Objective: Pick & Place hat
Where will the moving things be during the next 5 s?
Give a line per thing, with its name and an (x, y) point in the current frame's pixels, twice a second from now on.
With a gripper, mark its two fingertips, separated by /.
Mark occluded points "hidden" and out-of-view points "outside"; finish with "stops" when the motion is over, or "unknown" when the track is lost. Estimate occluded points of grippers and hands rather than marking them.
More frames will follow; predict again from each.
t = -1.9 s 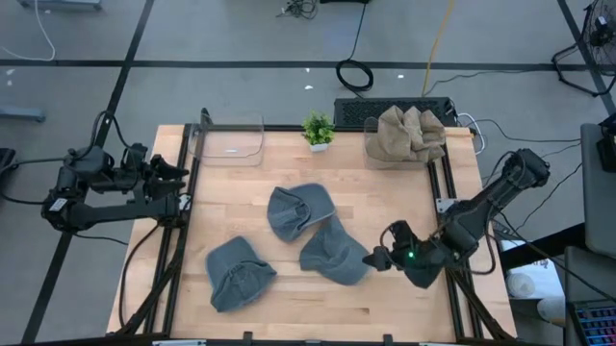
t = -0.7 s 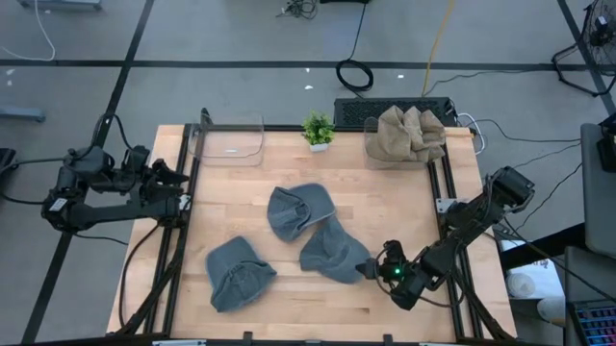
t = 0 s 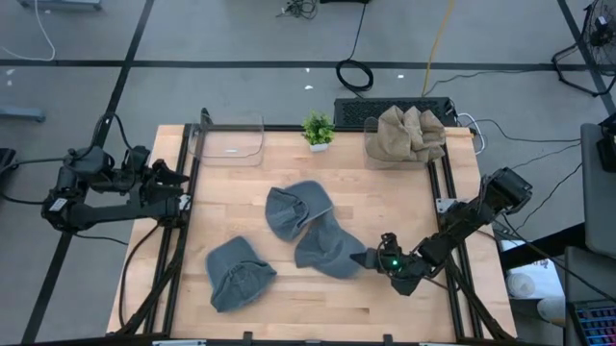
blue-gray baseball cap: (329, 247) (326, 245) (331, 230) (335, 215) (336, 204) (332, 199) (327, 195) (324, 192) (321, 192) (294, 185) (281, 166)
robot's left gripper: (192, 180)/(186, 191) (191, 179)/(185, 191) (192, 179)/(186, 190) (192, 180)/(186, 190) (192, 180)/(186, 190) (192, 181)/(186, 189) (192, 182)/(185, 190) (192, 182)/(185, 191) (192, 183)/(185, 192) (206, 179)/(197, 188) (221, 164)/(213, 177)
robot's right gripper: (350, 256)/(358, 258) (353, 257)/(353, 257) (355, 266)/(355, 266) (363, 245)/(363, 245) (359, 226)/(359, 226) (349, 210)/(349, 210) (346, 212)/(346, 212) (346, 214)/(346, 214) (345, 212)/(345, 212) (323, 203)/(323, 203) (316, 186)/(316, 186)

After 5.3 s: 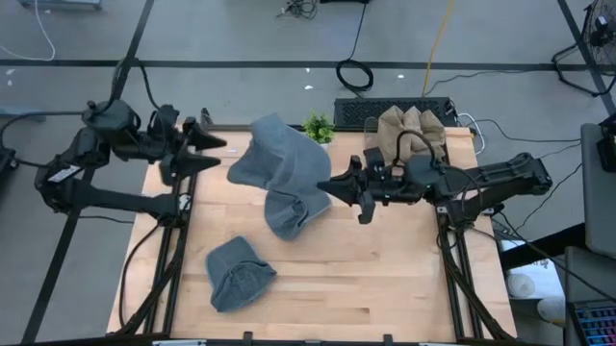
blue-gray baseball cap: (280, 160) (281, 167) (282, 169) (284, 165) (280, 160) (253, 163) (229, 166) (226, 163) (222, 159) (221, 159) (204, 150)
robot's left gripper: (230, 144)/(225, 161) (256, 143)/(255, 162) (265, 157)/(258, 173) (260, 170)/(256, 175) (252, 166)/(252, 166) (228, 150)/(228, 150) (225, 144)/(225, 144) (221, 148)/(221, 148) (221, 150)/(221, 150) (221, 151)/(221, 151) (209, 144)/(209, 144)
robot's right gripper: (318, 184)/(318, 184) (320, 193)/(320, 193) (319, 197)/(319, 197) (323, 188)/(323, 188) (324, 186)/(324, 185) (322, 165)/(324, 160) (323, 149)/(329, 136) (321, 157)/(326, 142) stops

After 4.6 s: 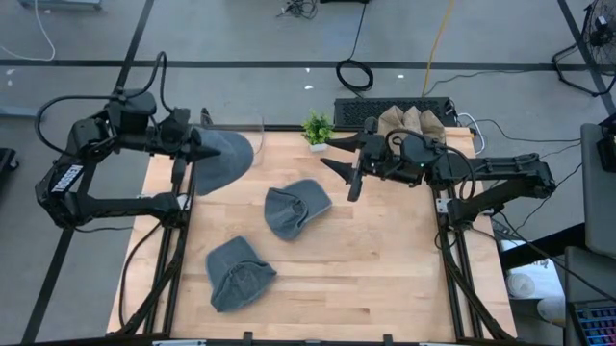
blue-gray baseball cap: (220, 160) (200, 148) (200, 139) (200, 134) (204, 132) (207, 135) (211, 137) stops
robot's left gripper: (220, 152)/(220, 152) (209, 143)/(209, 143) (201, 133)/(201, 133) (201, 122)/(201, 123) (208, 116)/(208, 116) (207, 119)/(207, 119) (209, 115)/(209, 115) (208, 115)/(211, 117) (207, 109)/(220, 113) (215, 99)/(230, 105) (249, 118)/(256, 125)

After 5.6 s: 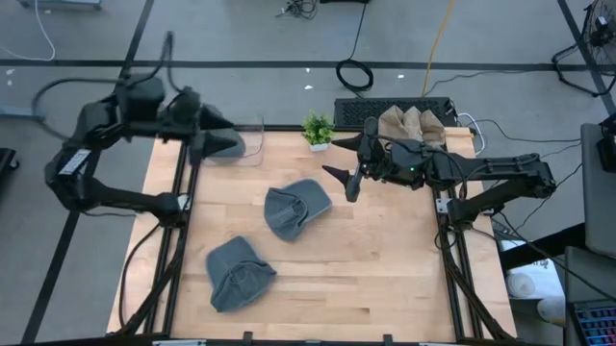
blue-gray baseball cap: (295, 208) (295, 208) (295, 208) (295, 208) (295, 208) (295, 208) (295, 208) (294, 207) (294, 200) (294, 189) (287, 185)
robot's left gripper: (235, 126)/(238, 143) (236, 162)/(236, 184) (244, 174)/(248, 196) (232, 146)/(242, 165) (235, 156)/(241, 175) (234, 164)/(240, 183) (235, 167)/(240, 186) (235, 167)/(240, 186) (235, 168)/(240, 187) (238, 160)/(241, 184) (242, 161)/(242, 186)
robot's right gripper: (323, 164)/(332, 143) (322, 175)/(330, 154) (324, 186)/(331, 163) (323, 175)/(333, 154) (310, 202)/(318, 184) (313, 225)/(315, 205) (318, 229)/(315, 209) (321, 211)/(318, 196) (319, 202)/(319, 202) (328, 200)/(328, 200) (328, 199)/(328, 199)

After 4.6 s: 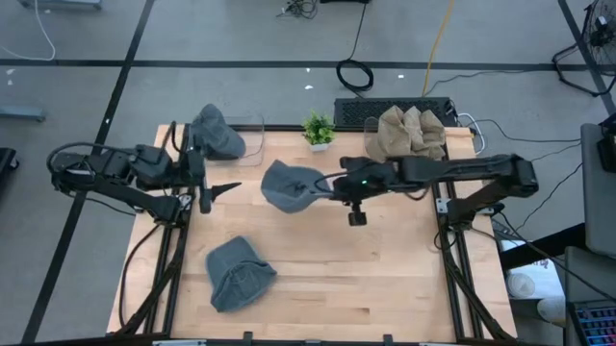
blue-gray baseball cap: (294, 186) (286, 185) (286, 184) (286, 184) (286, 184) (270, 189) (242, 187) (229, 161) (215, 134) (221, 119) (230, 112)
robot's left gripper: (239, 158)/(242, 183) (243, 163)/(243, 189) (263, 180)/(260, 204) (271, 180)/(270, 202) (269, 191)/(268, 196) (257, 188)/(256, 190) (236, 161)/(236, 163) (217, 122)/(217, 123) (206, 101)/(207, 102) (205, 85)/(206, 86) (231, 88)/(232, 89)
robot's right gripper: (330, 197)/(330, 197) (326, 199)/(326, 198) (323, 198)/(323, 198) (325, 199)/(325, 199) (325, 199)/(325, 199) (325, 194)/(325, 185) (327, 173)/(332, 158) (327, 161)/(333, 144) (326, 154)/(333, 135) (325, 160)/(332, 141) (325, 170)/(331, 150)

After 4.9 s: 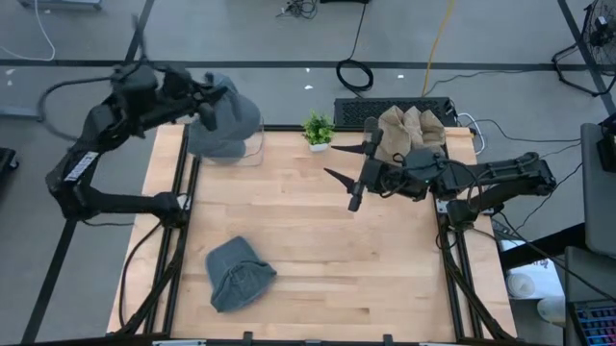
blue-gray baseball cap: (229, 111) (232, 116) (229, 127) (227, 135) stops
robot's left gripper: (225, 86)/(226, 87) (226, 94)/(227, 95) (225, 105)/(226, 105) (222, 119)/(223, 119) (217, 117)/(220, 118) (227, 115)/(240, 118) (217, 93)/(234, 101) (225, 89)/(233, 104) (234, 123)/(233, 141) (256, 165)/(252, 183) (261, 216)/(261, 234)

